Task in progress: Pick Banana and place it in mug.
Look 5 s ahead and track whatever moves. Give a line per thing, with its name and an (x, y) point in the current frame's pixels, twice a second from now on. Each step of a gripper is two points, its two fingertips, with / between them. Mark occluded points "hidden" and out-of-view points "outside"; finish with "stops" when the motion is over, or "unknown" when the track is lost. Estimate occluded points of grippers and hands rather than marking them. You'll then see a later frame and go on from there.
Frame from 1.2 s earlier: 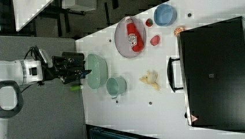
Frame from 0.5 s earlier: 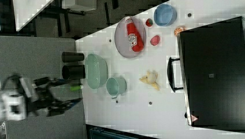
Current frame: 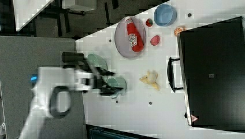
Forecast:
peeled toy banana: (151, 79) (151, 79) (151, 79) (150, 78) (146, 78) (137, 81) (102, 74) (101, 79) (101, 84) (101, 89) (110, 87)
black robot gripper: (115, 73)/(124, 89) (128, 74)/(137, 88) (141, 75)/(150, 88) (148, 77)/(154, 85) (144, 80)/(147, 83) (134, 82)/(138, 87) (99, 76)/(104, 81) (99, 81)/(103, 85) (99, 85)/(102, 89) (99, 89)/(102, 93) (105, 85)/(108, 92)

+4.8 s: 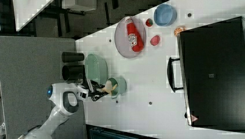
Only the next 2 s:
peeled toy banana: (109, 87) (112, 87) (114, 86) stops
black robot gripper: (106, 87)/(109, 92) (102, 83)/(107, 92) (98, 78)/(103, 91) (84, 71)/(94, 87) (75, 66)/(88, 83)

